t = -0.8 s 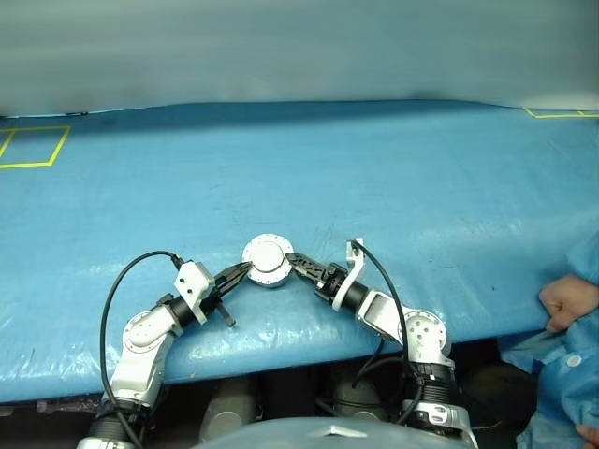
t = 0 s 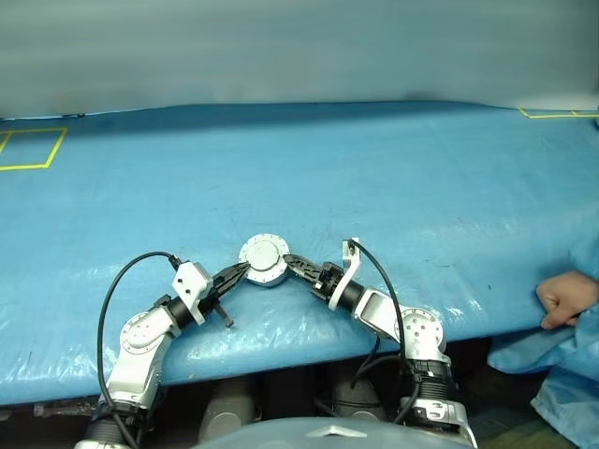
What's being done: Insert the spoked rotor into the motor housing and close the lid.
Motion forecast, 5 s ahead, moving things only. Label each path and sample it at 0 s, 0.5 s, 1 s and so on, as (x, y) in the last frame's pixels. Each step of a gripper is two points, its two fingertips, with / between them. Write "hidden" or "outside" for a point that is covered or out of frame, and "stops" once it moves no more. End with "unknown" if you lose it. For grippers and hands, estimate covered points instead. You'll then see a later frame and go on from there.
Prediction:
round silver motor housing: (265, 260) (274, 251) (299, 174) (282, 183) (277, 188) (278, 185) (269, 192) (253, 215) (251, 214) (251, 214) (241, 223)
left gripper: (250, 263)/(249, 268) (234, 236)/(233, 241) (252, 218)/(238, 219) (261, 204)/(259, 212) (263, 198)/(262, 208) (260, 195)/(260, 206) (256, 193)/(259, 208) (259, 191)/(257, 206) (258, 193)/(257, 206) (257, 194)/(256, 206) (248, 205)/(246, 216)
right gripper: (283, 255)/(285, 264) (292, 247)/(295, 256) (320, 177)/(320, 188) (304, 186)/(305, 197) (295, 196)/(297, 207) (290, 201)/(292, 211) (282, 208)/(285, 218) (267, 231)/(271, 239) (265, 230)/(270, 239) (264, 229)/(269, 239) (279, 206)/(285, 223)

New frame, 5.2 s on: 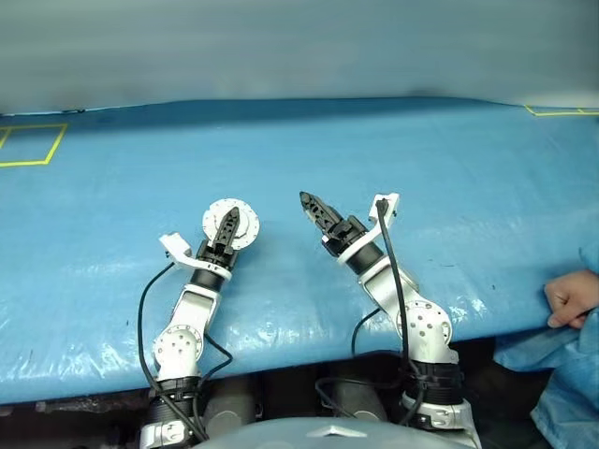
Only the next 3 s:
round silver motor housing: (231, 224) (174, 205) (151, 214) (153, 216) (153, 217) (149, 218) (147, 219)
left gripper: (237, 207)/(236, 218) (176, 189)/(178, 202) (156, 188)/(153, 206) (128, 187)/(97, 209) (165, 178)/(118, 186) (248, 231)/(216, 214) (282, 254)/(256, 224)
right gripper: (300, 192)/(304, 210) (316, 237)/(288, 251) (321, 231)/(291, 245) (326, 221)/(296, 236) (345, 208)/(313, 226) (368, 208)/(335, 226) (376, 209)/(343, 227)

